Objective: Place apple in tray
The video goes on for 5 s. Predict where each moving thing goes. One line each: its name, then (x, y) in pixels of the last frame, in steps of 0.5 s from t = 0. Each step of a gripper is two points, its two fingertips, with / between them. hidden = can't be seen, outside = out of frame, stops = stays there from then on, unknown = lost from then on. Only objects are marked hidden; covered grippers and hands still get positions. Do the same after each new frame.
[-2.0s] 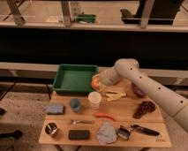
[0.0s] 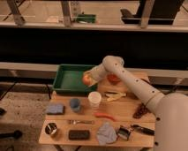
red-yellow apple: (88, 80) (88, 79) (89, 78) (87, 77) (85, 77) (83, 76) (81, 75) (79, 74) (78, 74) (76, 79) (78, 80)
robot's right gripper: (86, 80)/(86, 79) (86, 80)/(86, 79) (87, 80)/(86, 79) (84, 78)/(83, 77) (77, 74)/(76, 73) (79, 75)/(79, 74) (79, 76)/(78, 75) (80, 80)/(73, 70) (80, 81)/(71, 67) stops

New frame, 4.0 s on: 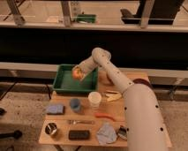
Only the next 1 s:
red-yellow apple: (78, 74) (76, 79) (78, 80)

